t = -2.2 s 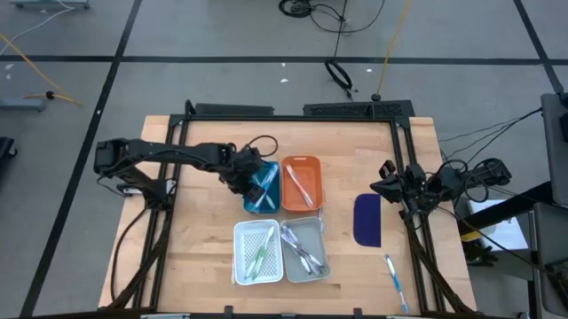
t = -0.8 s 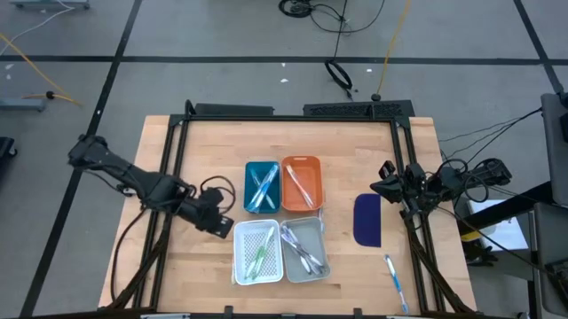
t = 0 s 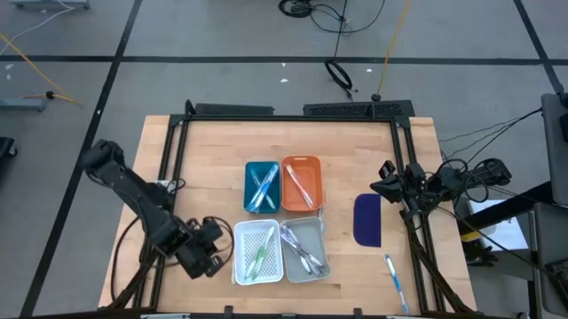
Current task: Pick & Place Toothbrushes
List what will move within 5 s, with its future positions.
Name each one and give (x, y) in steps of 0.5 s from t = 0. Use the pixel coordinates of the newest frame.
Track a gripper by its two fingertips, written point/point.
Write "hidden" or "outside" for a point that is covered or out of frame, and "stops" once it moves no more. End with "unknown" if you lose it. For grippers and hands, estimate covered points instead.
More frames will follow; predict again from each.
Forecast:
orange and white toothbrush: (234, 257) (234, 257) (234, 257) (234, 257) (234, 257) (231, 256) (217, 253) hidden hidden hidden hidden
robot's left gripper: (217, 249)/(217, 249) (221, 265)/(222, 265) (224, 266)/(229, 270) (224, 272)/(233, 277) (228, 272)/(237, 277) (228, 275)/(237, 280) (204, 269)/(211, 272) (213, 251)/(220, 255) (209, 253)/(220, 259) (206, 256)/(216, 262) (208, 255)/(209, 255)

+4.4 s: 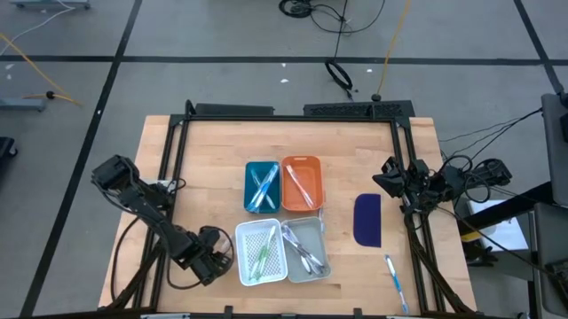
orange and white toothbrush: hidden hidden (217, 251) (225, 239) (235, 223) (252, 204) (265, 195) (274, 195) (280, 196) stops
robot's left gripper: (207, 255)/(218, 262) (206, 255)/(209, 256) (208, 252)/(208, 252) (211, 236)/(212, 236) (229, 219)/(229, 219) (254, 205)/(254, 205) (267, 194)/(267, 194) (277, 196)/(277, 196) (282, 196)/(282, 196) stops
robot's right gripper: (373, 178)/(373, 178) (373, 177)/(373, 177) (373, 177)/(373, 177) (373, 178)/(373, 178) (372, 179)/(372, 179) (356, 189)/(356, 189) (330, 191)/(330, 187) (309, 191)/(310, 179) (290, 187)/(290, 176) (276, 192)/(276, 183) (275, 190)/(275, 186)

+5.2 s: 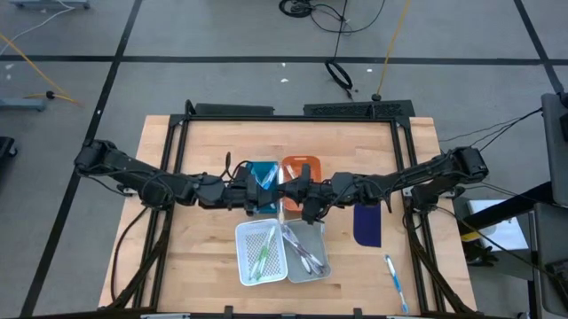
orange and white toothbrush: (281, 197) (283, 194) (286, 191) (294, 181) (296, 173) (297, 176) (299, 180) (300, 182) (300, 183) stops
robot's left gripper: (283, 195)/(283, 195) (282, 193)/(283, 192) (267, 175)/(270, 177) (240, 163)/(246, 169) (233, 161)/(240, 169) stops
robot's right gripper: (275, 189)/(275, 188) (277, 189)/(277, 188) (282, 188)/(282, 188) (289, 182)/(289, 181) (295, 179)/(295, 178) (295, 183)/(295, 183) (299, 185)/(299, 184) (300, 188)/(301, 187) (301, 189)/(301, 188) stops

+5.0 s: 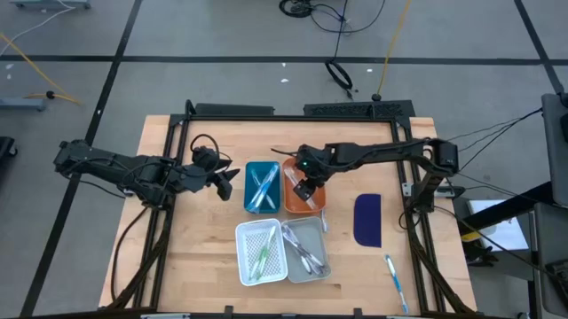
robot's right gripper: (300, 193)/(304, 189) (312, 183)/(315, 180) (344, 196)/(345, 194) (339, 210)/(340, 208) (336, 215)/(339, 210) (334, 220)/(337, 216) (330, 219)/(333, 215) (332, 218)/(336, 214) (329, 217)/(334, 213) stops

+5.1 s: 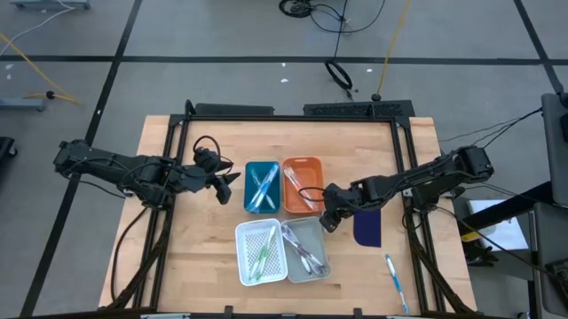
blue and white toothbrush: (323, 209) (323, 209) (323, 209) (328, 206) (336, 200) (345, 194) (339, 187) (325, 181) (311, 174) (305, 176) (301, 180)
robot's left gripper: (235, 164)/(241, 173) (235, 164)/(241, 173) (235, 163)/(240, 173) (235, 163)/(241, 173) (236, 163)/(241, 172) (236, 163)/(241, 172) (236, 164)/(242, 173) (242, 176)/(246, 184) (253, 176)/(252, 180) (270, 180)/(271, 179) (287, 181)/(288, 178)
robot's right gripper: (325, 220)/(332, 213) (322, 217)/(330, 210) (322, 217)/(330, 210) (328, 215)/(336, 209) (337, 212)/(340, 209) (340, 205)/(341, 205) (349, 187)/(349, 187) (317, 167)/(317, 167) (313, 165)/(313, 164) (312, 163)/(312, 162) (306, 166)/(306, 166)

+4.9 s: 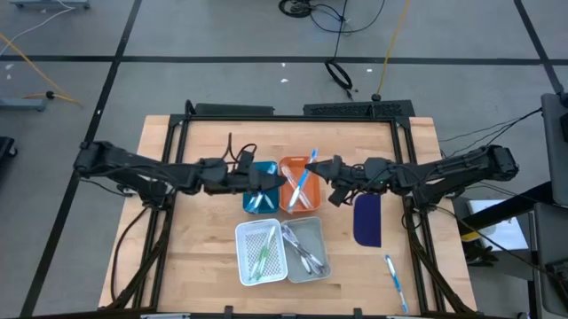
blue and white toothbrush: (303, 180) (297, 181) (294, 182) (294, 182) (293, 180) (275, 183) (260, 188) (252, 191) (253, 189) stops
robot's left gripper: (285, 181)/(286, 178) (297, 183)/(299, 180) (301, 193)/(303, 192) (301, 197)/(301, 197) (301, 192)/(301, 192) (288, 187)/(288, 187) (251, 201)/(251, 201) (245, 206)/(246, 206) (249, 201)/(249, 201) (254, 196)/(254, 196) (255, 194)/(255, 194)
robot's right gripper: (306, 167)/(306, 167) (302, 169)/(302, 169) (297, 169)/(297, 168) (297, 170)/(297, 169) (301, 173)/(300, 169) (314, 168)/(314, 163) (326, 164)/(328, 158) stops

